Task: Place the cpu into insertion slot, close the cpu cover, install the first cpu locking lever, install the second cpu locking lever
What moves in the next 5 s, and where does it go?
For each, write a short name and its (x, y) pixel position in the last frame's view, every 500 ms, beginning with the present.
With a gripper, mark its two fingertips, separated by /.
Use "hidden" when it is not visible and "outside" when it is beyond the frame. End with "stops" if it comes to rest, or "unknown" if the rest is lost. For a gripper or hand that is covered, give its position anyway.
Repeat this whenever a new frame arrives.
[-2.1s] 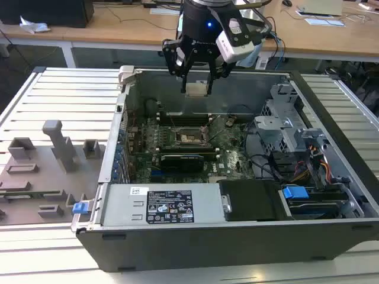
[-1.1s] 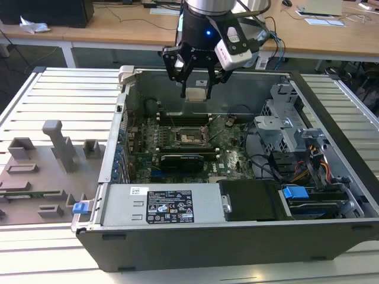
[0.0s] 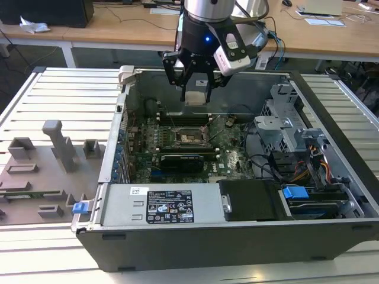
silver square CPU: (195, 98) (195, 100) (195, 102) (194, 104) (194, 106) (194, 108) (194, 110) (194, 111) (193, 113) stops
gripper: (205, 101)/(184, 100) (205, 103)/(184, 102) (204, 105)/(184, 104) (204, 106)/(184, 106) (204, 109)/(184, 108) (203, 111)/(184, 110) (203, 112)/(183, 111) (203, 114)/(183, 113) (203, 116)/(183, 115) stops

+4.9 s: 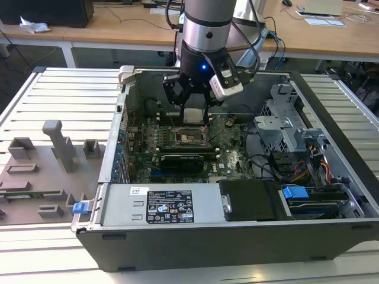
gripper: (202, 117)/(183, 117) (202, 119)/(183, 118) (202, 120)/(183, 119) (202, 121)/(183, 120) (202, 122)/(183, 122) (202, 124)/(183, 123) (201, 125)/(183, 124) (201, 125)/(183, 125) (201, 123)/(183, 122) stops

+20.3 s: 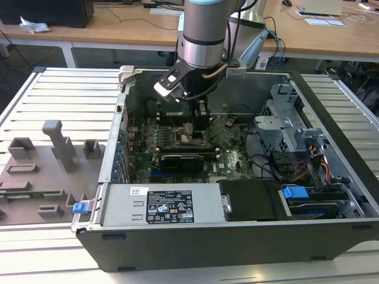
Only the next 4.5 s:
gripper: (196, 137)/(194, 125) (196, 139)/(193, 127) (195, 140)/(193, 128) (194, 140)/(192, 128) (193, 141)/(191, 129) (192, 142)/(190, 131) stops

